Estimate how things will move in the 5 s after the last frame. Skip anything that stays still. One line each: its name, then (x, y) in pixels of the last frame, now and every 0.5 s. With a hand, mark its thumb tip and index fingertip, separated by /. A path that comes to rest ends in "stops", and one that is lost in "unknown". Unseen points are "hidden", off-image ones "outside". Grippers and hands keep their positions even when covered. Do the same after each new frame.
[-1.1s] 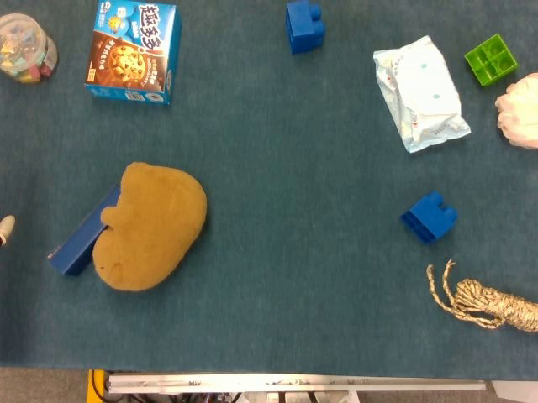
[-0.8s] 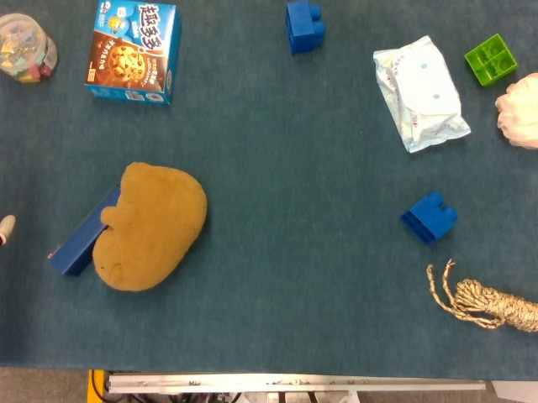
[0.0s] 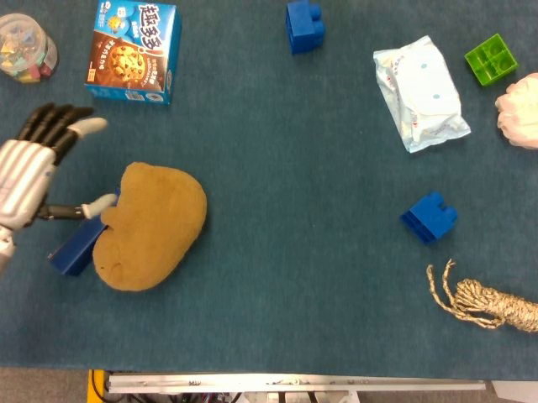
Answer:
long dark blue box: (94, 228) (94, 228) (94, 228) (93, 228) (92, 228) (91, 228) (89, 227) (87, 226) (87, 226) (85, 226) (82, 225)
five-fingered robot hand: (115, 198)/(105, 123) (176, 219)/(181, 161) (219, 234)/(220, 184) (229, 240)/(226, 192) (218, 234)/(210, 186) (222, 225)/(213, 177) (231, 242)/(224, 192) (220, 223)/(208, 175) (220, 224)/(209, 174) (217, 228)/(205, 179) (200, 196)/(180, 151)

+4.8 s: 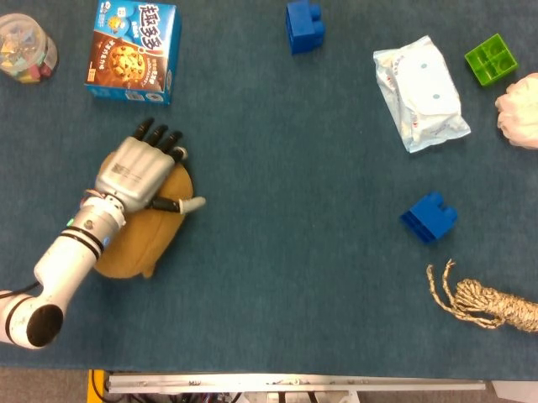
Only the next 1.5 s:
brown plush toy: (137, 214) (154, 226) stops
five-fingered robot hand: (203, 201)/(184, 157) (192, 185)/(173, 139) (139, 177)/(115, 119) (78, 182)/(39, 117)

